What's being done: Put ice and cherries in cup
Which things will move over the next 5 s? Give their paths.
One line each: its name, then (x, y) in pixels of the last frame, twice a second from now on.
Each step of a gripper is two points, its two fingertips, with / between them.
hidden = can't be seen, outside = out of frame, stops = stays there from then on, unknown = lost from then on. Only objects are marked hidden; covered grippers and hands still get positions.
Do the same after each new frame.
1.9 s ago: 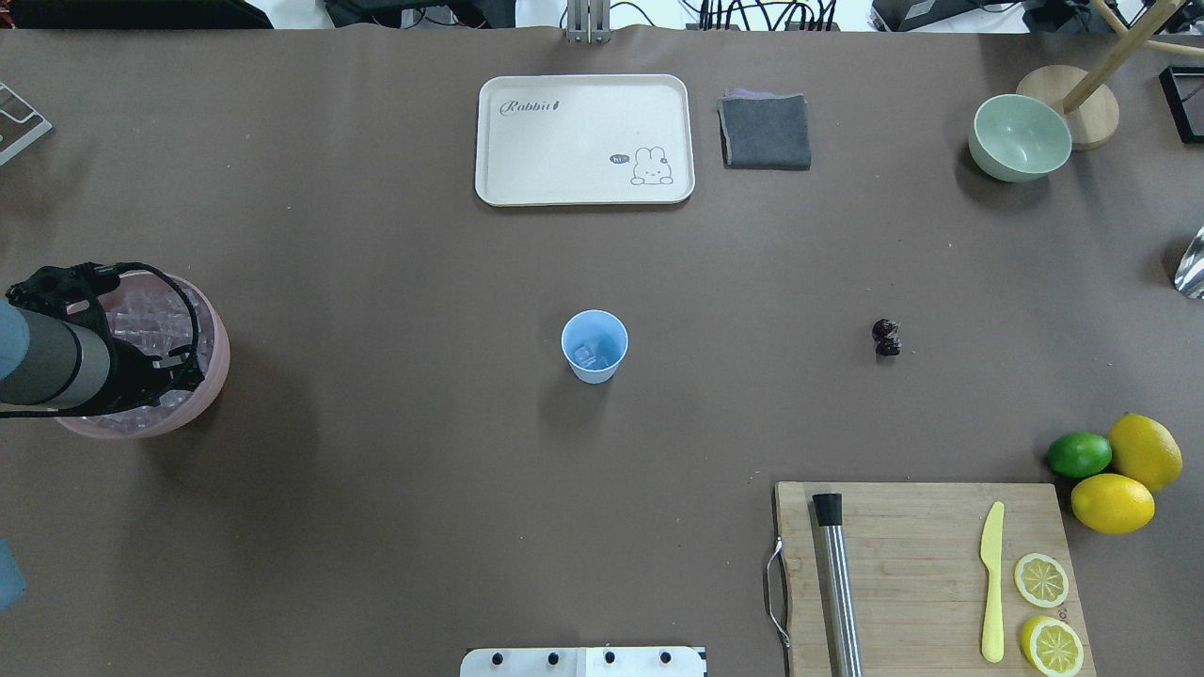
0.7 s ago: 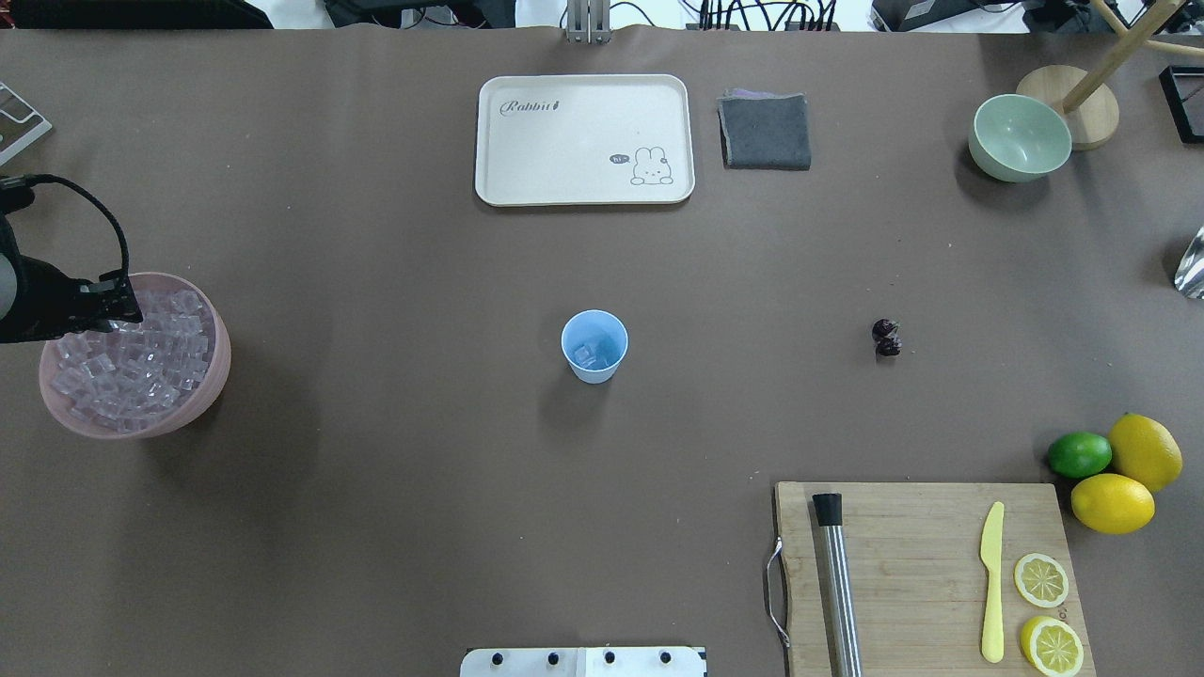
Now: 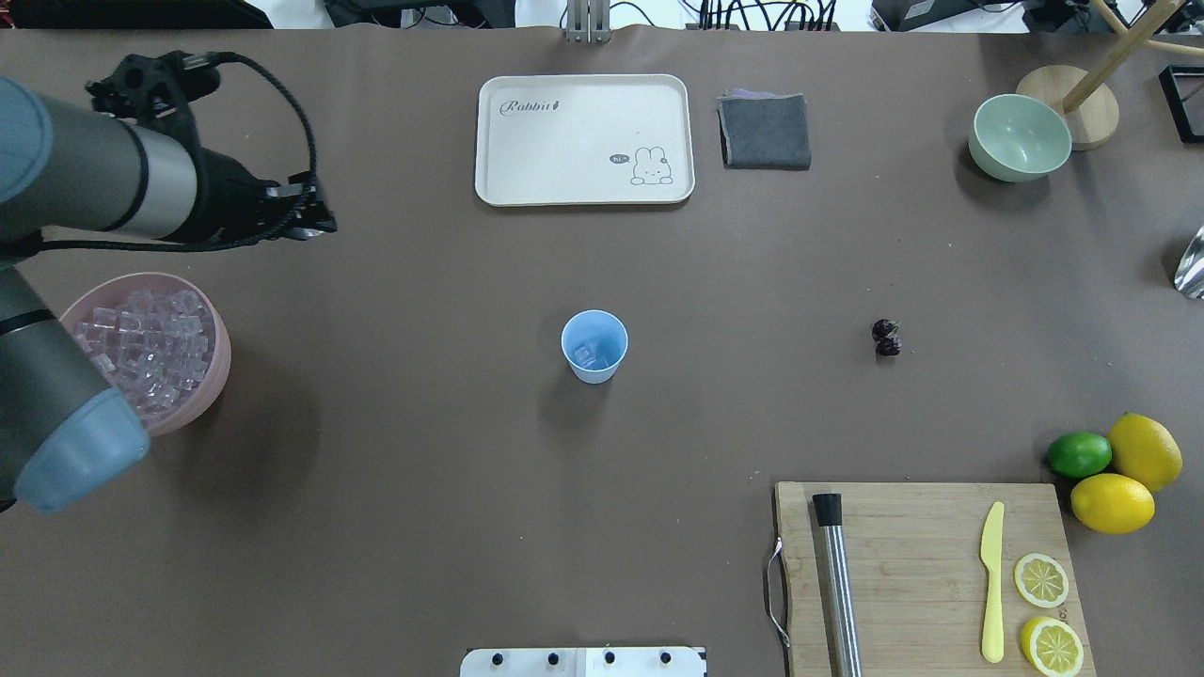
clear ice cube: (329, 228) (537, 268) (592, 305) (610, 331) (619, 346) hidden hidden hidden (581, 355) stops
robot's left gripper: (297, 231)/(321, 223) (495, 268)/(520, 264) (546, 311)/(571, 309) (564, 334)/(587, 333) (576, 348)/(599, 347) (569, 338)/(617, 334) (521, 290)/(595, 287) (437, 182)/(514, 195) (348, 150)/(426, 161) (294, 151)/(370, 165) (291, 151)/(367, 165)
robot's right gripper: outside outside outside outside outside outside outside (1068, 222)/(1144, 218) (984, 252)/(1059, 251) (915, 294)/(985, 291) (879, 311)/(947, 308)

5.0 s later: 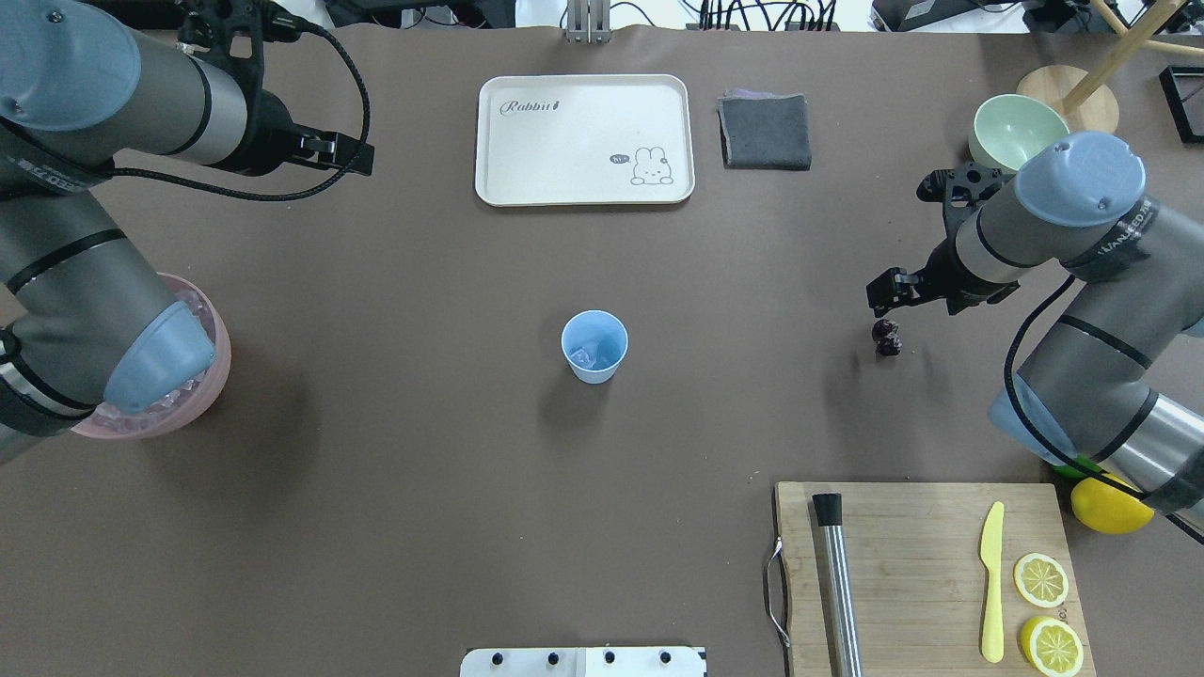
pair of dark cherries: (886, 338) (886, 338) (886, 336) (867, 314) (745, 278) (629, 274) (593, 309) (595, 332) (600, 347) stops
robot's left gripper: (291, 151)/(367, 165) (293, 152)/(369, 166) (295, 154)/(371, 168) (294, 153)/(370, 167) (216, 129)/(294, 148) (98, 147)/(180, 168) (41, 153)/(124, 174) (36, 151)/(120, 171) (35, 152)/(118, 171) outside/(24, 172) outside
robot's right gripper: (880, 310)/(948, 307) (872, 320)/(935, 318) (893, 320)/(904, 320) (880, 294)/(881, 294) (756, 241)/(756, 241) (639, 253)/(640, 253) (602, 287)/(603, 287) (603, 310)/(605, 309) (588, 317)/(637, 313) (727, 255)/(804, 250) (1023, 223)/(1099, 214)

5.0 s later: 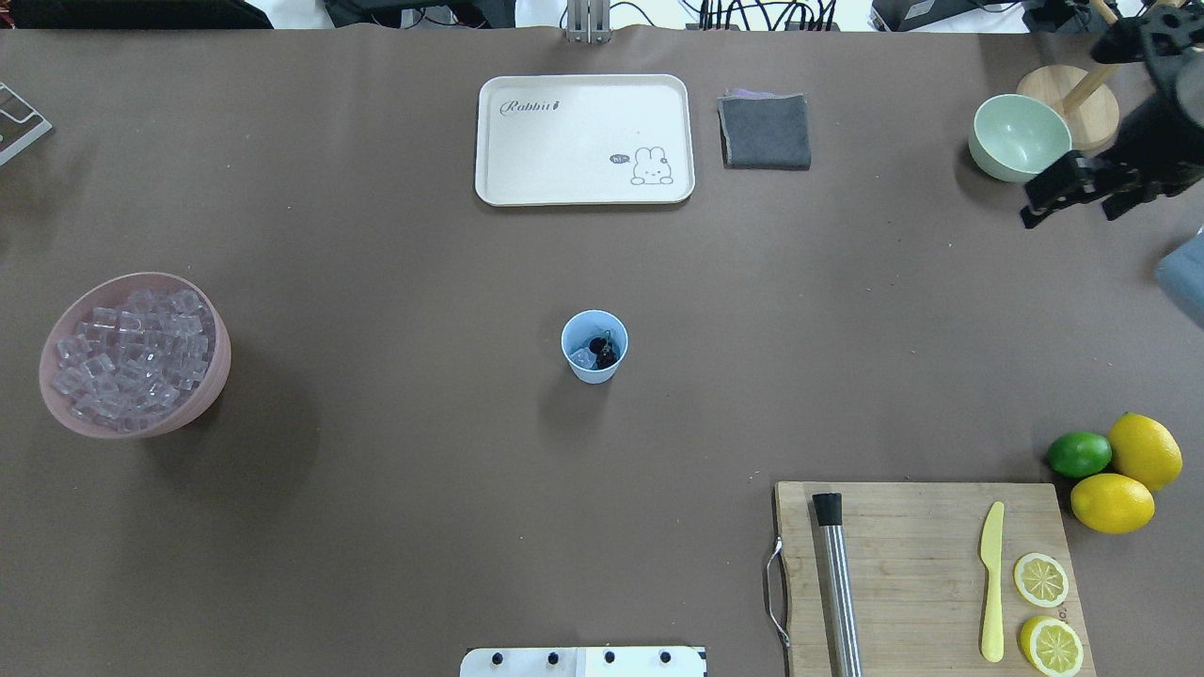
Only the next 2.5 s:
robot's right gripper: (1002, 222)/(1078, 214) outside outside outside outside outside

